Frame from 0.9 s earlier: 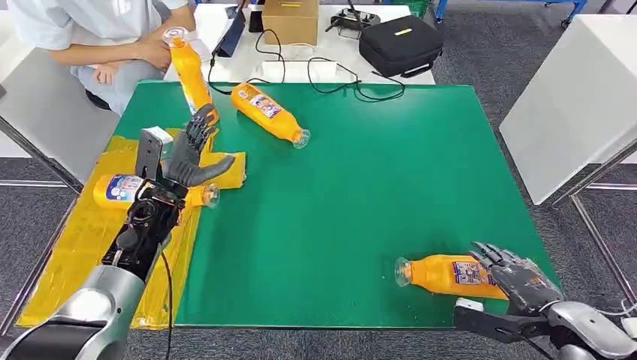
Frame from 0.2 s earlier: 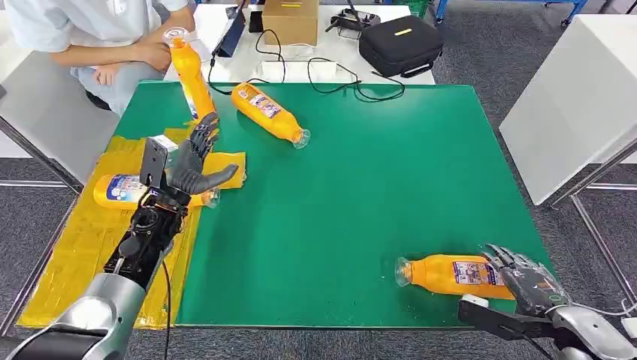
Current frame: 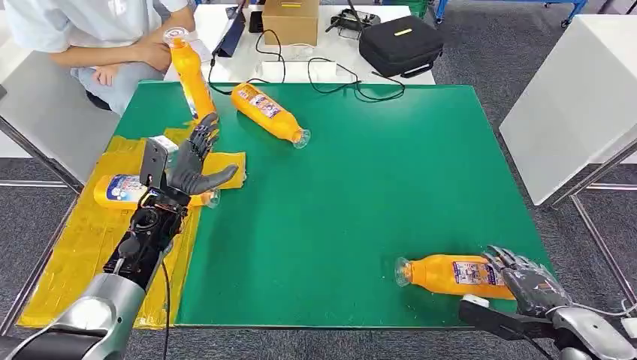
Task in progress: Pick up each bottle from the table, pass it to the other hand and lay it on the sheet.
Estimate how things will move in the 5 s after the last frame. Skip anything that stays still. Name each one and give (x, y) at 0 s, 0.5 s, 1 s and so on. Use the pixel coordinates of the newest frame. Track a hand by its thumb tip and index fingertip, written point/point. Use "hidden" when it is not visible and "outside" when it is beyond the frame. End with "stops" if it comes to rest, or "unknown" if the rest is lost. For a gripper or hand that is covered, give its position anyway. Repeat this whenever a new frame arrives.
orange juice bottle: (457, 275) (457, 275) (470, 257) (468, 251) (447, 237) (426, 224) (385, 202) (343, 179) (312, 168) (297, 174) (281, 179)
orange juice bottle: (152, 192) (152, 192) (152, 192) (149, 196) (141, 134) (132, 72) (160, 65) (188, 58) (208, 53) (215, 50) (223, 48)
left robot hand: (238, 167)/(216, 114) (239, 173)/(218, 122) (226, 167)/(226, 136) (233, 173)/(230, 141) (247, 186)/(236, 144) (261, 199)/(243, 146) (279, 200)/(262, 144) (298, 202)/(280, 141) (306, 204)/(287, 142) (300, 206)/(275, 149) (294, 208)/(263, 157)
right robot hand: (496, 293)/(484, 253) (500, 295)/(492, 255) (486, 280)/(501, 247) (482, 275)/(498, 245) (459, 265)/(475, 234) (436, 255)/(453, 224) (385, 238)/(410, 206) (334, 221)/(366, 188) (299, 213)/(335, 179) (287, 220)/(322, 183) (275, 226)/(309, 187)
human hand on the left: (164, 46)/(171, 61) (163, 46)/(171, 58) (144, 60)/(149, 70) (139, 173)/(125, 193) (133, 126)/(134, 148) (127, 80)/(143, 102) (155, 75)/(170, 96) (182, 71)/(198, 90) (202, 69)/(218, 87) (211, 70)/(227, 88) (221, 70)/(237, 89)

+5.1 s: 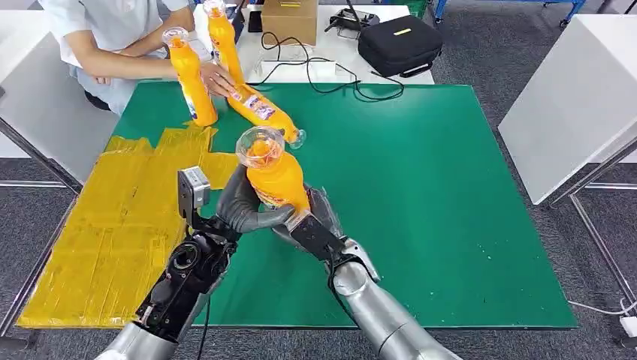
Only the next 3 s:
orange juice bottle: (278, 180) (279, 181) (268, 174) (254, 166) (240, 158) (216, 166) (189, 179)
orange juice bottle: (264, 113) (254, 113) (250, 112) (248, 112) (245, 111) (236, 107) (226, 101)
left robot hand: (293, 209)/(261, 158) (297, 207)/(264, 159) (278, 199)/(257, 151) (254, 188)/(247, 141) (230, 178)/(237, 131) (216, 185)/(222, 142) (204, 196)/(206, 158)
right robot hand: (273, 228)/(307, 188) (274, 228)/(307, 189) (292, 233)/(326, 185) (314, 240)/(349, 179) (336, 246)/(373, 174) (349, 245)/(388, 169) (359, 241)/(401, 164)
human hand on the left: (223, 71)/(239, 89) (220, 71)/(230, 85) (209, 80)/(217, 94) (195, 93)/(204, 107) (182, 105)/(191, 119) (184, 95)/(192, 109) (191, 79)/(196, 93)

